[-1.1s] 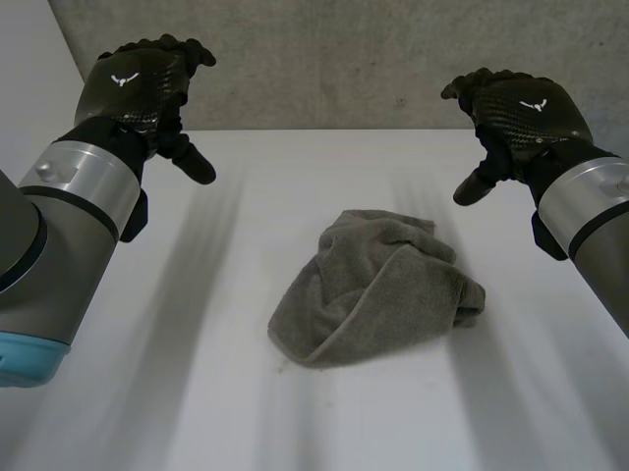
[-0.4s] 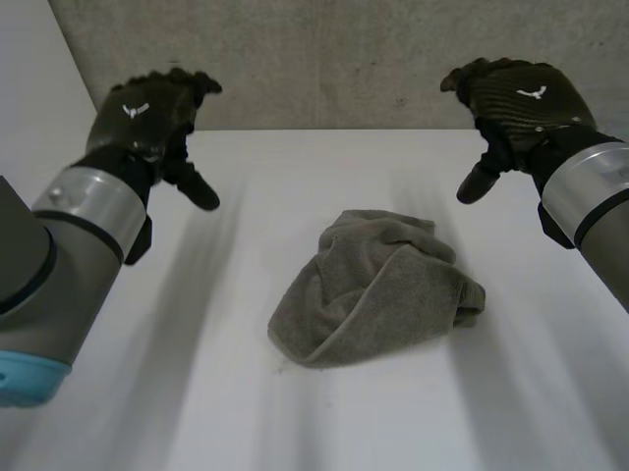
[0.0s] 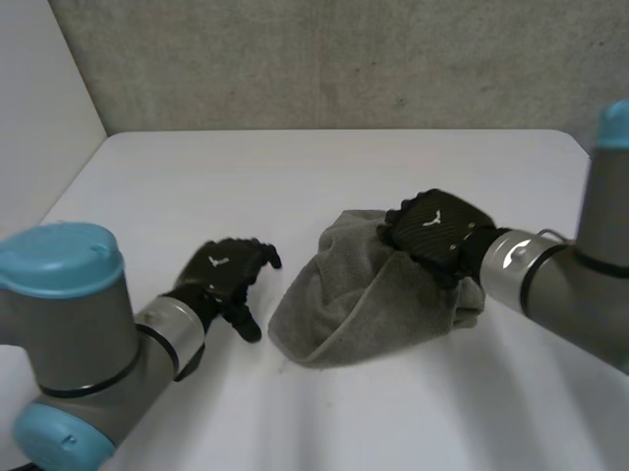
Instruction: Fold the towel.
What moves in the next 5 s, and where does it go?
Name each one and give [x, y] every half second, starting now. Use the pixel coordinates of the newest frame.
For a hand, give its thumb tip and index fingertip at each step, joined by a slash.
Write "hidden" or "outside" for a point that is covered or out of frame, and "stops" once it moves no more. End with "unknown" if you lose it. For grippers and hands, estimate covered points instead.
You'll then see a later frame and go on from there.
gray towel: [374, 289] [372, 277] [405, 284] [339, 107] [297, 198] [295, 262] [298, 272] [299, 275] [300, 277] [305, 264] [311, 247]
left black-gloved robot hand: [255, 337]/[277, 264] [287, 345]/[313, 281] [311, 326]/[325, 287] outside [189, 191]/[197, 166] [186, 274]/[199, 243] [187, 279]/[201, 246] [187, 279]/[202, 247] [185, 276]/[199, 243] [190, 281]/[200, 248] [197, 287]/[202, 254]
right black-gloved robot hand: [438, 284]/[381, 237] [395, 281]/[371, 247] [435, 273]/[408, 240] outside [406, 234]/[377, 203] [409, 304]/[381, 261] [418, 324]/[395, 280] [415, 363]/[392, 329] [404, 379]/[383, 351] [429, 321]/[411, 297] [462, 244]/[449, 224]

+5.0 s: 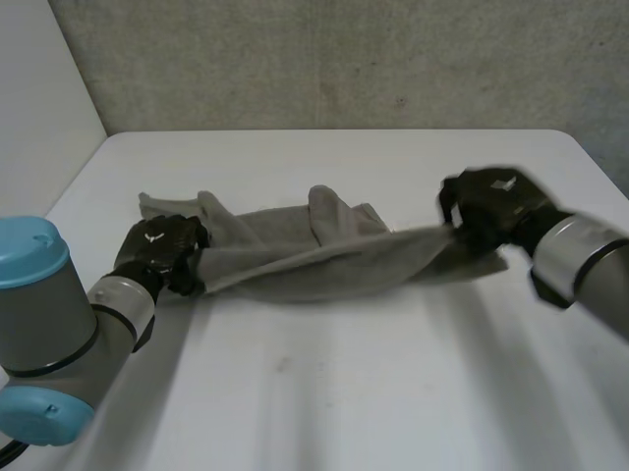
gray towel: [311, 247] [314, 249] [318, 251] [321, 253] [356, 274] [377, 281] [346, 229] [326, 214] [334, 243] [346, 251] [338, 252]
left black-gloved robot hand: [197, 287]/[202, 254] [198, 286]/[203, 257] [199, 284]/[204, 261] [200, 282]/[204, 264] [172, 255]/[178, 238] [153, 231]/[161, 214] [172, 217]/[177, 200] [159, 233]/[162, 214] [135, 246]/[136, 228] [168, 222]/[179, 181] [159, 241]/[180, 171]
right black-gloved robot hand: [462, 244]/[449, 224] [480, 247]/[466, 227] [498, 250]/[483, 231] [516, 253]/[499, 235] [514, 235]/[499, 221] [505, 221]/[490, 211] [465, 230]/[448, 211] [471, 255]/[453, 235] [504, 257]/[489, 242] [487, 219]/[460, 186] [497, 251]/[457, 191]

